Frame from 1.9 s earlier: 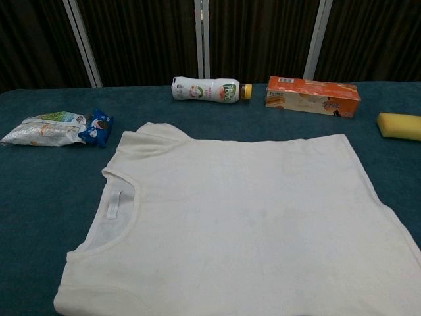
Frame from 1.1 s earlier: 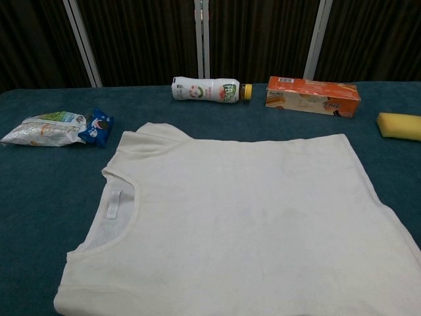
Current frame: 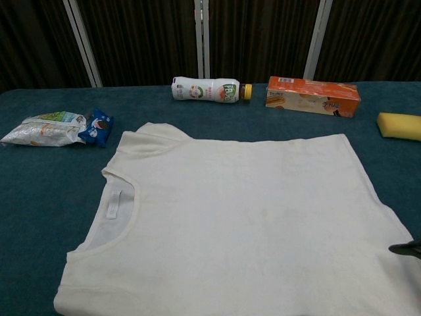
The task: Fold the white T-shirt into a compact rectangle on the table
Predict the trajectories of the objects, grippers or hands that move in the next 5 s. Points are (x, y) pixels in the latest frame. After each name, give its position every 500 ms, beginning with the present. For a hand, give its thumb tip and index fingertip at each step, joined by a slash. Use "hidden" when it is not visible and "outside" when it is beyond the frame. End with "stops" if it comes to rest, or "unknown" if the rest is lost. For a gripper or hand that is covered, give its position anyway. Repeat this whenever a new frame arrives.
left robot hand: outside outside outside outside outside outside (16, 307)/(36, 278) (43, 315)/(59, 315) (60, 315)/(73, 315) (69, 315)/(81, 315) (77, 315)/(87, 315)
right robot hand: (420, 315)/(420, 296) (420, 315)/(420, 296) (420, 309)/(420, 291) (420, 300)/(420, 288) (420, 296)/(420, 289) (420, 296)/(420, 290) (420, 295)/(420, 289) (420, 295)/(420, 288) (420, 293)/(420, 287) stops

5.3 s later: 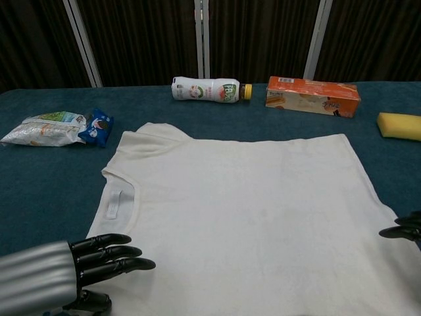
white T-shirt: (237, 229) (237, 229) (236, 230) (232, 234) (227, 239) (224, 244) (223, 242) (218, 226) (211, 208) (212, 202) (217, 201)
left robot hand: (82, 315)/(90, 315) (74, 312)/(81, 315) (51, 311)/(59, 315) (20, 315)/(25, 315) (0, 315)/(0, 315) (0, 313)/(1, 312) (3, 290)/(10, 287) (53, 171)/(62, 174) (67, 141)/(72, 143) (81, 133)/(86, 133) (96, 132)/(101, 131)
right robot hand: (420, 290)/(420, 284) (420, 287)/(420, 280) (420, 290)/(420, 283) (420, 305)/(420, 301) (420, 315)/(420, 315) (420, 315)/(420, 315) (420, 310)/(420, 310) (420, 214)/(418, 211) (385, 181)/(380, 180) (363, 169)/(359, 166) (355, 165)/(352, 162)

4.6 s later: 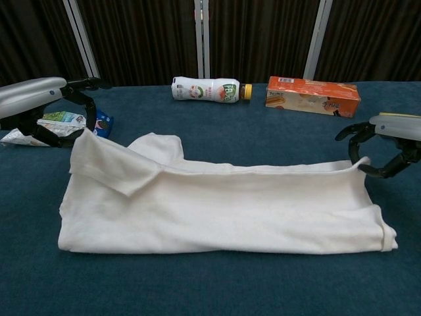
white T-shirt: (213, 201) (218, 201) (223, 200) stops
left robot hand: (84, 132)/(89, 132) (99, 132)/(104, 131) (112, 133)/(117, 130) (112, 130)/(118, 128) (110, 135)/(115, 132) (107, 155)/(124, 97) (108, 132)/(126, 74) (136, 136)/(150, 102) (163, 143)/(174, 127) (172, 146)/(178, 135) (169, 143)/(170, 135)
right robot hand: (359, 167)/(356, 164) (354, 165)/(351, 162) (352, 164)/(349, 154) (371, 160)/(361, 125) (403, 161)/(387, 119) (418, 168)/(399, 114) outside outside outside outside outside

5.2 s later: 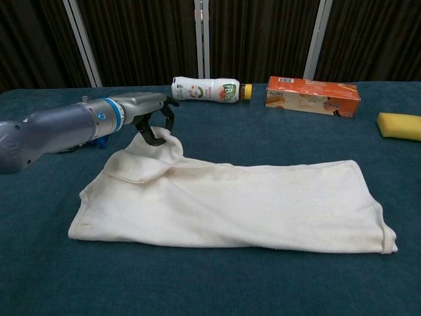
left robot hand: (166, 141)/(166, 132) (148, 145)/(149, 137) (128, 164)/(130, 154) (133, 176)/(142, 156) (126, 185)/(150, 141) (107, 188)/(136, 144) (109, 215)/(142, 169) (109, 215)/(141, 167) (114, 216)/(150, 166) (120, 238)/(159, 188) (108, 182)/(141, 132)

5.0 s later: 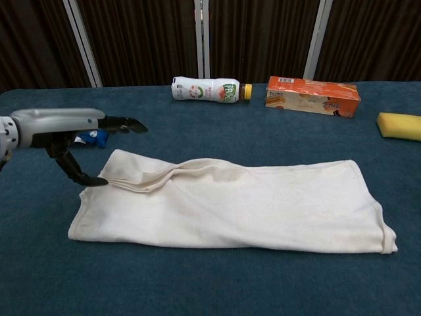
white T-shirt: (227, 203) (227, 203) (227, 203) (227, 203) (227, 203) (227, 203) (227, 203) (227, 202) (230, 202) (254, 203) (312, 208)
right robot hand: outside (420, 191)/(417, 144) (420, 216)/(387, 170) (418, 221)/(352, 175) (399, 213)/(337, 169) (376, 213)/(316, 173) (369, 207)/(306, 172) (367, 202)/(323, 186) (374, 203)/(342, 190) (402, 202)/(376, 191) (420, 196)/(420, 187)

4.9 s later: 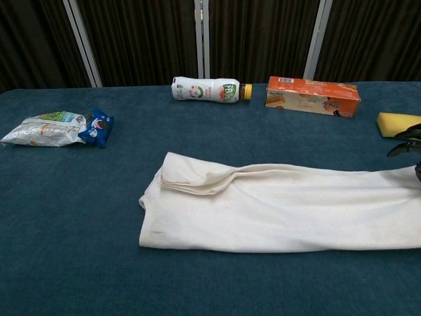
white T-shirt: (303, 207) (345, 211) (328, 209) (298, 207) (277, 204) (266, 204) (262, 207) (255, 207) stops
right robot hand: (420, 196)/(420, 187) outside (420, 181)/(420, 175) (351, 167)/(336, 164) (285, 157)/(268, 156) (246, 159)/(230, 156) (223, 175)/(208, 170) (216, 181)/(165, 143) (227, 165)/(160, 107) (302, 141)/(244, 68) (368, 128)/(318, 45)

